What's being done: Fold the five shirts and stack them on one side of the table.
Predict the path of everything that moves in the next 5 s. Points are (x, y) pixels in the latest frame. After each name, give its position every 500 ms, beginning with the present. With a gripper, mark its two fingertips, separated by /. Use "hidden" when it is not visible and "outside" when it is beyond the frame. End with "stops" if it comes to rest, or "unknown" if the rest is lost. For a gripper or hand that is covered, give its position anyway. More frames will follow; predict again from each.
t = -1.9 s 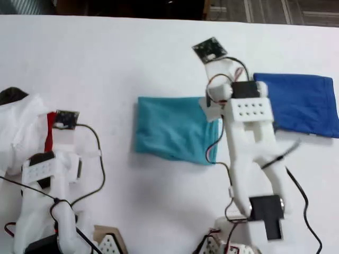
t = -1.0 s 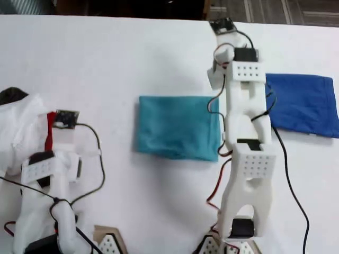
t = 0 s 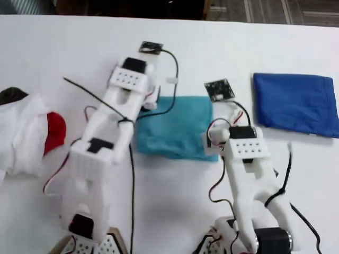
folded teal shirt: (179, 128) (177, 128) (178, 127) (180, 125) (180, 125) (180, 125) (215, 105) (258, 87) (289, 86) (295, 91) (298, 94)
left gripper: (141, 106)/(148, 108) (141, 105)/(147, 106) (125, 98)/(132, 98) (105, 92)/(112, 92) (85, 90)/(92, 89) (68, 91)/(75, 89) (65, 91)/(71, 90) stops
right gripper: (213, 149)/(220, 147) (209, 145)/(215, 144) (217, 130)/(224, 130) (214, 120)/(225, 119) (200, 117)/(217, 115) (202, 117)/(208, 116) (237, 92)/(243, 93) (269, 78)/(274, 79) (300, 81)/(306, 83) (317, 89)/(323, 91) (319, 93)/(325, 95)

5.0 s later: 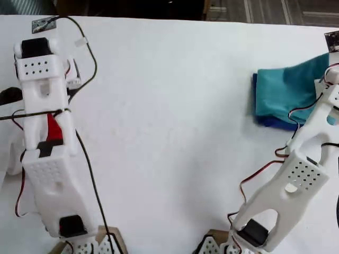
white shirt with cartoon print: (19, 138) (19, 138) (19, 138) (23, 132) (43, 105) (62, 77) (90, 95) (112, 147) (109, 148) (108, 146) (110, 145)
left gripper: (65, 91)/(71, 90) (58, 88)/(65, 87) (32, 76)/(39, 74) outside outside outside (66, 86)/(74, 88) (94, 151)/(104, 157) (60, 157)/(73, 163) (48, 143)/(62, 146) (40, 119)/(56, 120)
right gripper: (319, 93)/(325, 95) (321, 95)/(332, 100) (291, 86)/(305, 89) (265, 96)/(277, 98) (266, 114)/(278, 117) (268, 132)/(280, 135) (270, 143)/(281, 147) (262, 141)/(273, 144) (222, 127)/(234, 126) (170, 119)/(181, 115) (153, 127)/(162, 122)

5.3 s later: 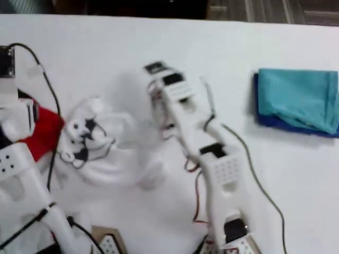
white shirt with cartoon print: (110, 146) (110, 146) (109, 146) (105, 145) (97, 146) (92, 151) (91, 152) (91, 152) (91, 152) (98, 146) (125, 124)
left gripper: (19, 106)/(35, 106) (54, 100)/(71, 100) (70, 103)/(81, 102) (54, 108)/(60, 107) (22, 119)/(28, 117) (11, 137)/(17, 136) (8, 141)/(13, 141) (8, 141)/(13, 141) (8, 141)/(13, 141) (17, 132)/(23, 133) (50, 98)/(56, 99)
right gripper: (163, 121)/(169, 117) (168, 112)/(177, 108) (169, 110)/(180, 106) (169, 114)/(179, 109) (154, 118)/(164, 113) (132, 124)/(142, 117) (133, 128)/(142, 122) (133, 125)/(140, 120) (132, 122)/(138, 119) (146, 105)/(152, 102) (196, 65)/(202, 64)

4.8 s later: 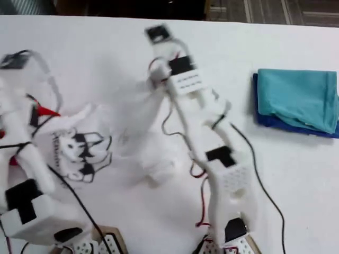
white shirt with cartoon print: (106, 140) (150, 106) (171, 102) (154, 133) (156, 146) (163, 151) stops
left gripper: (27, 123)/(32, 124) (76, 72)/(81, 74) (84, 84)/(90, 87) (85, 152)/(90, 155) (81, 173)/(88, 179) (77, 149)/(92, 164) (112, 162)/(117, 183) (111, 163)/(114, 178) (110, 165)/(111, 170) (109, 165)/(113, 177) (109, 167)/(113, 179)
right gripper: (160, 89)/(166, 87) (240, 37)/(246, 37) (263, 32)/(270, 33) (236, 109)/(242, 108) (235, 152)/(241, 151) (249, 162)/(255, 162) (247, 165)/(253, 165) stops

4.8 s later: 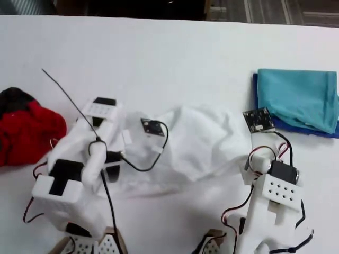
white shirt with cartoon print: (163, 151) (163, 151) (168, 142) (165, 127) (160, 114) (172, 115) (178, 116) (179, 137) (182, 145) (175, 138) (165, 130)
left gripper: (109, 165)/(113, 182) (110, 171)/(112, 176) (108, 141)/(110, 147) (73, 123)/(77, 128) (41, 92)/(48, 95) (43, 82)/(49, 87) (24, 68)/(31, 72) (18, 73)/(25, 78) (21, 97)/(29, 100) (29, 88)/(36, 90) (37, 69)/(44, 71)
right gripper: (247, 165)/(253, 165) (247, 165)/(253, 165) (251, 135)/(257, 135) (266, 84)/(272, 84) (260, 44)/(269, 44) (280, 24)/(295, 21) (316, 45)/(329, 45) (326, 73)/(337, 75) (321, 97)/(333, 99) (289, 68)/(302, 67) (251, 24)/(263, 22)

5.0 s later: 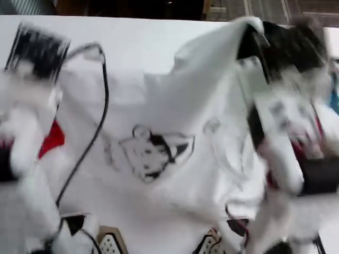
white shirt with cartoon print: (165, 130) (167, 109) (167, 107) (167, 121) (166, 129) (167, 136) (167, 138) (168, 139) (168, 141) stops
left gripper: (37, 69)/(44, 71) (69, 56)/(75, 59) (81, 48)/(87, 51) (88, 76)/(93, 79) (84, 95)/(90, 99) (81, 134)/(86, 137) (86, 158)/(91, 162) (88, 163)/(93, 167) (86, 165)/(93, 172) (82, 167)/(93, 180) (78, 147)/(91, 158)
right gripper: (251, 24)/(263, 22) (232, 5)/(240, 4) (229, 16)/(236, 14) (229, 56)/(236, 55) (227, 88)/(234, 86) (231, 128)/(237, 126) (231, 150)/(237, 149) (234, 163)/(240, 162) (237, 167)/(245, 166) (238, 166)/(251, 165) (248, 135)/(262, 134)

